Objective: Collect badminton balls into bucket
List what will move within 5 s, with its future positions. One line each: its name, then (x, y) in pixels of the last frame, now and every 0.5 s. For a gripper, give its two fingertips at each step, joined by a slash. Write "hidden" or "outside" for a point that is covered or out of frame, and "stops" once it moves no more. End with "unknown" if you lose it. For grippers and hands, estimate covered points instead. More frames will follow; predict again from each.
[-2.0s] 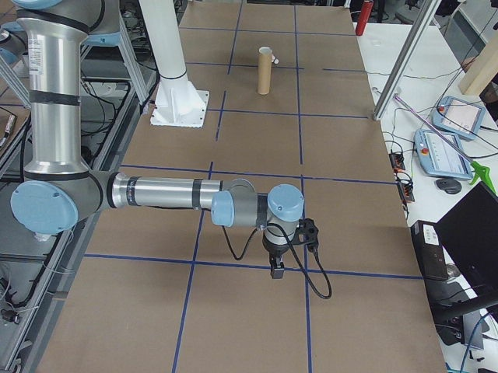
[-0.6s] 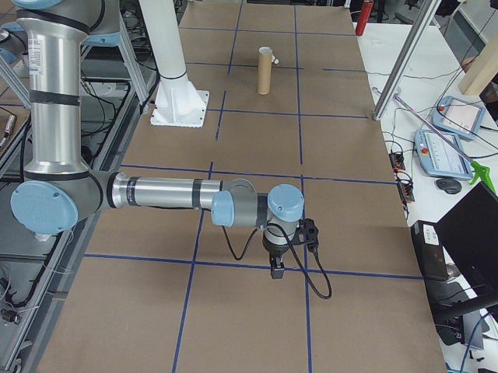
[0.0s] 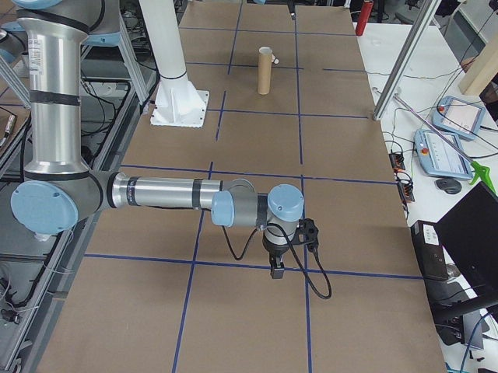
white shuttlecock: (273, 58) (273, 58) (273, 58) (273, 58) (273, 58) (273, 58) (274, 53) (276, 44) (277, 35) (280, 25) (275, 26)
left gripper: (293, 19)/(293, 18) (284, 30)/(287, 28) (274, 40)/(281, 39) (267, 49)/(276, 48) (269, 53)/(275, 51) (271, 53)/(274, 52) (273, 48)/(274, 47) (275, 40)/(277, 39) (277, 31)/(279, 30) (281, 22)/(282, 21) (277, 24)/(277, 23)

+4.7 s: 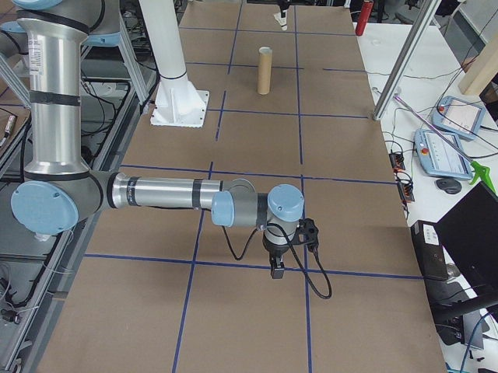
white shuttlecock: (282, 21) (271, 30) (263, 36) (263, 38) (264, 39) (265, 41) (265, 48) (265, 53) stops
left gripper: (282, 18)/(283, 17) (272, 29)/(273, 28) (265, 37)/(265, 36) (265, 40)/(265, 38) (266, 41)/(266, 39) (272, 38)/(272, 35) (284, 29)/(284, 27) (294, 22)/(294, 19) outside outside outside

